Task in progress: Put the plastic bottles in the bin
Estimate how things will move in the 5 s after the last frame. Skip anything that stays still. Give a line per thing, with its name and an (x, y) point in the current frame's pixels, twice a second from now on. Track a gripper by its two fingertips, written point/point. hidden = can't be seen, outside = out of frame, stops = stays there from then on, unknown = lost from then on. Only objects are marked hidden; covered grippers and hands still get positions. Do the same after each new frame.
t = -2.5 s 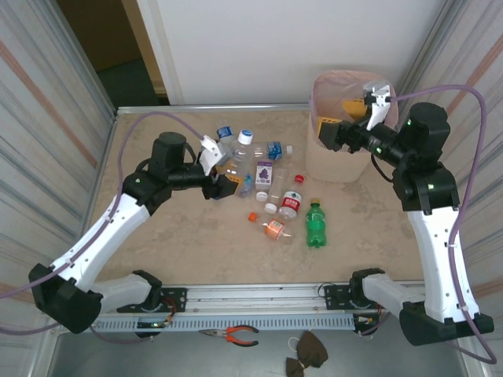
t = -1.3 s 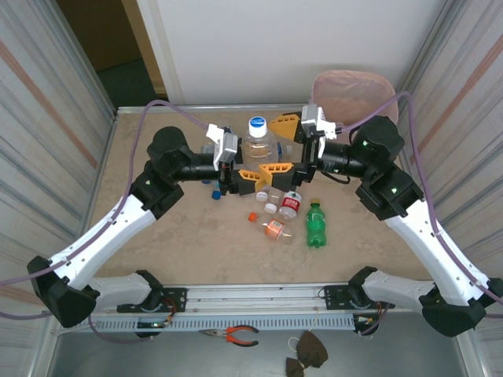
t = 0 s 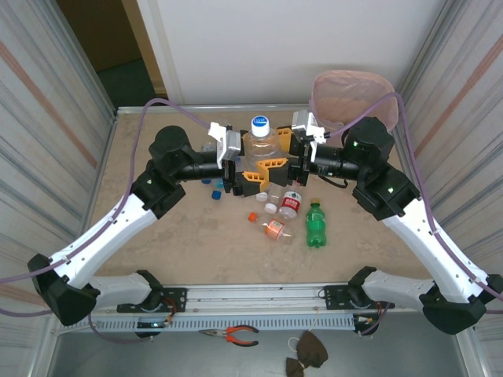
clear bottle with white cap: (262, 151) (298, 120) (335, 90) hidden hidden hidden hidden hidden hidden hidden hidden
robot's left gripper: (270, 148)/(273, 177) (261, 150)/(266, 180) (252, 155)/(258, 185) (249, 156)/(256, 186) (244, 158)/(252, 187) (241, 160)/(250, 189) (237, 160)/(246, 189) (236, 161)/(246, 190) (236, 160)/(246, 189) (238, 156)/(250, 182) (216, 147)/(236, 157)
robot's right gripper: (258, 161)/(263, 141) (277, 133)/(287, 116) (329, 77)/(344, 73) (349, 78)/(357, 89) (344, 87)/(346, 101) (337, 107)/(337, 120) (337, 115)/(336, 129) (336, 112)/(335, 134) (347, 92)/(344, 117) (353, 77)/(360, 100) (349, 84)/(370, 95)

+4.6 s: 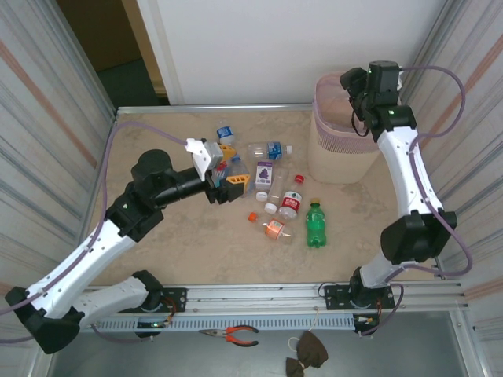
clear blue-capped bottle with pale label: hidden (208, 159) (208, 159) (208, 159) (207, 158) (204, 158) (203, 153) (204, 139) (214, 134) (236, 142) (254, 148)
robot's left gripper: (236, 153)/(250, 177) (211, 147)/(230, 156) (197, 152)/(215, 154) (203, 145)/(219, 146) (201, 151)/(217, 153) (199, 166)/(215, 168) (192, 169)/(205, 170) (199, 153)/(210, 154) (218, 135)/(225, 142) (252, 143)/(253, 158) (262, 155)/(259, 175)
robot's right gripper: (349, 79)/(360, 99) (350, 86)/(371, 96) (352, 94)/(374, 103) (352, 100)/(374, 108) (352, 101)/(375, 110) (352, 103)/(374, 111) (348, 103)/(370, 111) (334, 105)/(355, 111) (303, 113)/(319, 105) (269, 151)/(274, 120) (259, 168)/(259, 133)

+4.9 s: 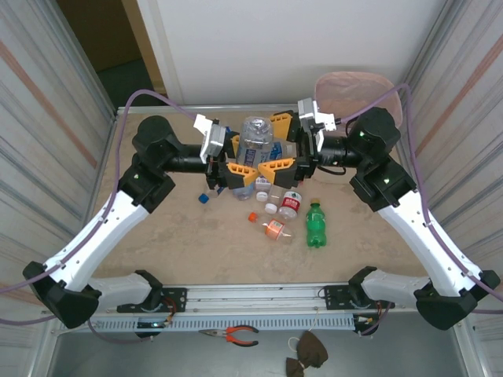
clear blue-capped bottle with pale label: (254, 148) (252, 149) (252, 149) (253, 147) (285, 108) (336, 77) (355, 93) (355, 106) hidden hidden hidden
robot's left gripper: (261, 153)/(259, 172) (260, 153)/(258, 174) (260, 154)/(258, 175) (255, 147)/(253, 180) (241, 145)/(248, 176) (232, 147)/(242, 176) (231, 149)/(241, 177) (232, 147)/(242, 174) (232, 149)/(242, 174) (231, 148)/(242, 172) (229, 152)/(242, 172)
robot's right gripper: (260, 164)/(261, 129) (256, 172)/(254, 141) (253, 166)/(253, 144) (253, 159)/(254, 140) (275, 125)/(283, 110) (333, 75)/(346, 72) (353, 89)/(366, 90) (350, 122)/(362, 122) (345, 136)/(360, 136) (340, 133)/(364, 133) (345, 111)/(373, 111)

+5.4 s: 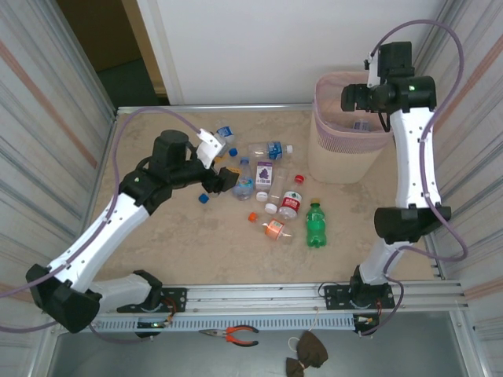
clear bottle with blue and red label: (219, 181) (219, 181) (219, 181) (219, 181) (221, 182) (219, 169) (218, 153) (218, 137) (230, 125) (251, 134) (259, 141)
robot's left gripper: (226, 158)/(240, 173) (214, 171)/(228, 183) (211, 178)/(227, 192) (208, 179)/(223, 194) (208, 183)/(222, 196) (209, 185)/(219, 194) (205, 166)/(216, 173) (217, 141)/(227, 147) (236, 129)/(240, 144) (260, 142)/(259, 164) (268, 150)/(266, 173)
robot's right gripper: (350, 101)/(380, 100) (358, 105)/(391, 104) (356, 111)/(388, 110) (356, 109)/(389, 109) (354, 109)/(387, 108) (353, 110)/(385, 108) (351, 111)/(384, 109) (337, 110)/(366, 103) (312, 120)/(331, 98) (283, 151)/(288, 114) (265, 163)/(266, 126)

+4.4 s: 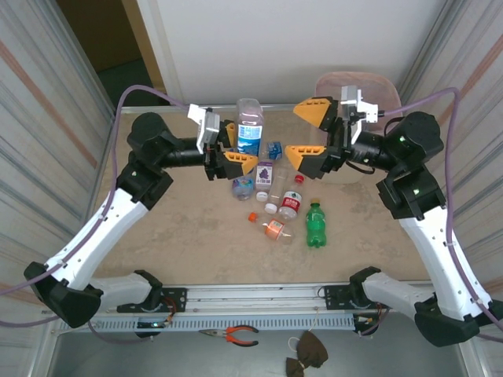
clear bottle with blue and red label: (249, 133) (257, 140) (262, 144) (262, 145) (262, 144) (275, 134) (307, 113) (338, 92) hidden hidden hidden
robot's left gripper: (256, 139)/(256, 159) (268, 150)/(266, 174) (269, 150)/(267, 173) (269, 150)/(267, 174) (269, 149)/(267, 175) (254, 137)/(258, 175) (240, 137)/(250, 173) (238, 141)/(249, 176) stops
robot's right gripper: (289, 146)/(297, 110) (268, 160)/(271, 122) (260, 167)/(260, 135) (258, 161)/(258, 139) (257, 158)/(258, 140) (261, 147)/(264, 131) (308, 94)/(318, 85) (348, 75)/(359, 77) (339, 91)/(348, 94) (320, 119)/(330, 122) (318, 132)/(331, 135)

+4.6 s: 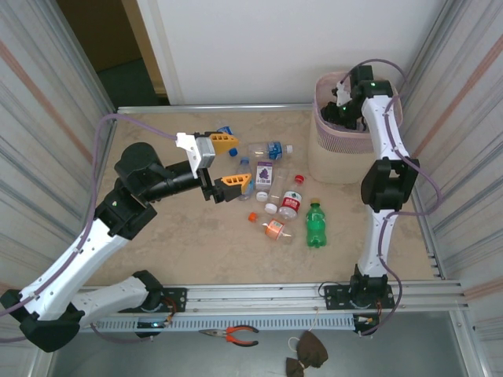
clear bottle with dark blue label: (226, 135) (226, 135) (226, 135) (226, 135) (226, 135) (226, 135) (226, 135) (226, 135) (224, 132) (222, 130) (223, 125)
robot's left gripper: (239, 144)/(250, 176) (238, 144)/(250, 175) (238, 143)/(250, 174) (233, 139)/(249, 164) (228, 139)/(247, 149) (218, 136)/(241, 137) (213, 137)/(233, 132) (217, 140)/(236, 135) (221, 143)/(235, 139) (220, 145)/(232, 141) (218, 124)/(230, 121)
robot's right gripper: (319, 125)/(329, 128) (317, 135)/(332, 138) (318, 126)/(338, 130) (328, 105)/(352, 108) (345, 98)/(374, 100) (353, 109)/(383, 110) (353, 113)/(382, 114) (353, 113)/(382, 114) (353, 113)/(383, 114) (354, 111)/(383, 113) (349, 111)/(376, 111)

